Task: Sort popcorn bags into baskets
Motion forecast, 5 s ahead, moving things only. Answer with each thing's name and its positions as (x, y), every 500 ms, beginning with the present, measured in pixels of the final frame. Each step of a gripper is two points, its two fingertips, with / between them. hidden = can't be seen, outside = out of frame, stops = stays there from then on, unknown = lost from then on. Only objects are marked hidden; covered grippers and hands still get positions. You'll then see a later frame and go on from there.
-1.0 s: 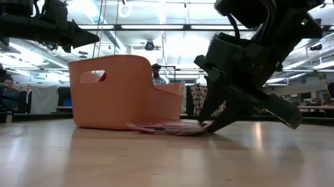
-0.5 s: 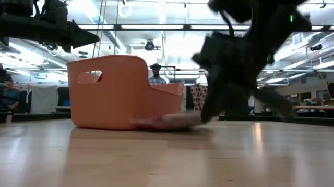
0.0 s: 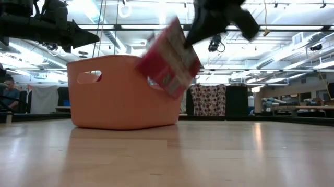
red popcorn bag: (168, 59) (152, 66) (136, 74) (133, 81) (133, 87) stops
robot's left gripper: (99, 39)/(99, 38) (99, 39)/(99, 38) (99, 39)/(99, 38) (97, 32)/(97, 31) (89, 32)/(89, 31) (89, 34)/(89, 33) (88, 26)/(87, 24) (87, 30)/(87, 29) (84, 35)/(83, 33) (87, 55)/(86, 53) (88, 59)/(87, 57)
robot's right gripper: (185, 48)/(185, 48) (163, 29)/(163, 29) (143, 53)/(143, 52) (158, 53)/(159, 49) (200, 55)/(201, 54) (228, 51)/(229, 52) (241, 52)/(240, 54) (246, 33)/(246, 37) stops

